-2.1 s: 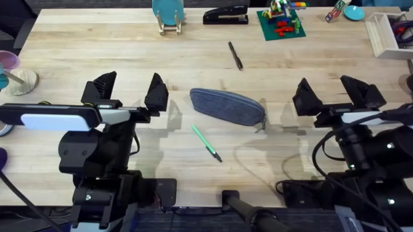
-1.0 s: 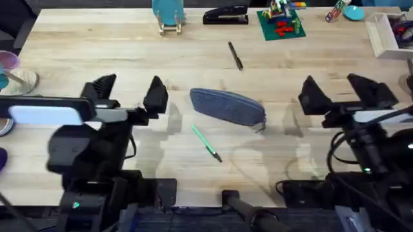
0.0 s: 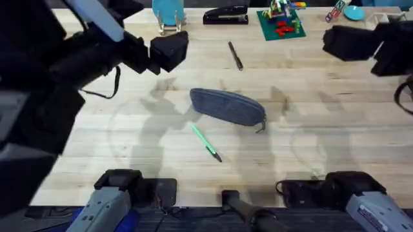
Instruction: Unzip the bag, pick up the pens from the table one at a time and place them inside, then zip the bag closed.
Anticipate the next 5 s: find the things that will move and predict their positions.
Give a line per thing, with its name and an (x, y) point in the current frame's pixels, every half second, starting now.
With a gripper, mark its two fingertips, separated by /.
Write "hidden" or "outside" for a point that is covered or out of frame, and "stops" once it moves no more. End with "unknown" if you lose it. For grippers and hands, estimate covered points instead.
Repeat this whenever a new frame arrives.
robot's left gripper: (146, 7)/(184, 30) (187, 31)/(206, 69) (192, 40)/(202, 75) (196, 46)/(201, 78) (198, 62)/(202, 89) (202, 78)/(204, 104) (206, 81)/(206, 109) (206, 81)/(206, 108) (205, 92)/(206, 97) stops
robot's right gripper: (330, 31)/(373, 31) (325, 30)/(366, 30) (323, 35)/(362, 34) (322, 35)/(362, 35) (316, 38)/(354, 39) (312, 40)/(349, 41) (312, 40)/(349, 41) (312, 40)/(349, 41) (312, 40)/(349, 41) (312, 40)/(348, 42) (320, 56)/(356, 60)

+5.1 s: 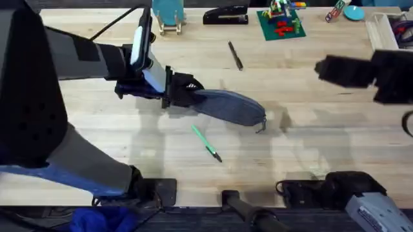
robot's right gripper: (320, 66)/(356, 70) (316, 101)/(351, 104) (314, 104)/(349, 102) (303, 108)/(335, 103) (290, 115)/(321, 109) (269, 122)/(303, 117) (260, 122)/(292, 119) (257, 123)/(288, 122) (251, 121)/(281, 121) (251, 117)/(280, 121) (248, 113)/(275, 123)

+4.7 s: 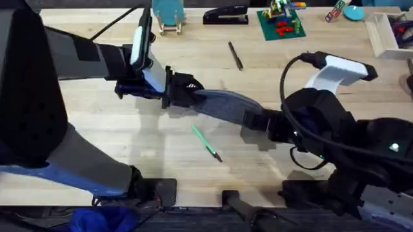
robot's right gripper: (251, 117)/(280, 122) (251, 114)/(276, 126) (252, 114)/(277, 128) (253, 114)/(273, 129) (261, 121)/(263, 122) (260, 122)/(266, 127) (260, 125)/(265, 130) (262, 128)/(263, 128) (261, 121)/(261, 121) (268, 111)/(268, 111) (271, 106)/(271, 106)

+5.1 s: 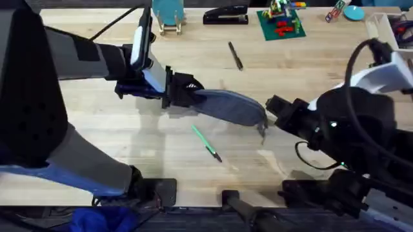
robot's right gripper: (271, 102)/(271, 102) (274, 94)/(275, 95) (259, 100)/(292, 95) (275, 115)/(308, 99) (265, 122)/(292, 103) (260, 127)/(285, 108) (258, 130)/(282, 111) (256, 134)/(278, 116) (256, 132)/(276, 116) (259, 130)/(271, 120) (265, 125)/(265, 125)

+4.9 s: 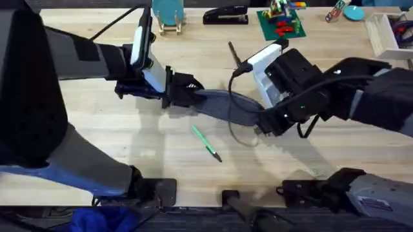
blue-grey zippered pencil bag: (228, 107) (228, 106) (228, 104) (228, 101) stops
robot's right gripper: (265, 125)/(265, 124) (265, 124)/(265, 123) (262, 108)/(263, 108) (263, 99)/(263, 99) (250, 93)/(250, 93) (236, 90)/(236, 90) (229, 94)/(229, 94) (218, 88)/(218, 88) (211, 86)/(211, 86) (194, 87)/(194, 87) (194, 85)/(194, 85)

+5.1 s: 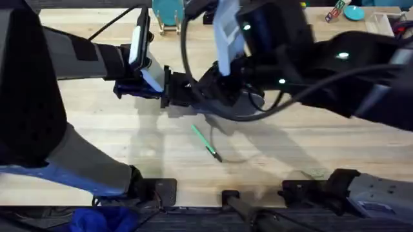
robot's right gripper: (198, 83)/(199, 81) (200, 81)/(227, 62) (212, 66)/(243, 64) (229, 49)/(266, 53) (224, 53)/(259, 57) (222, 56)/(256, 59) (219, 65)/(252, 69) (216, 71)/(248, 75) (213, 76)/(244, 80) (215, 78)/(243, 81) (226, 80)/(231, 81)

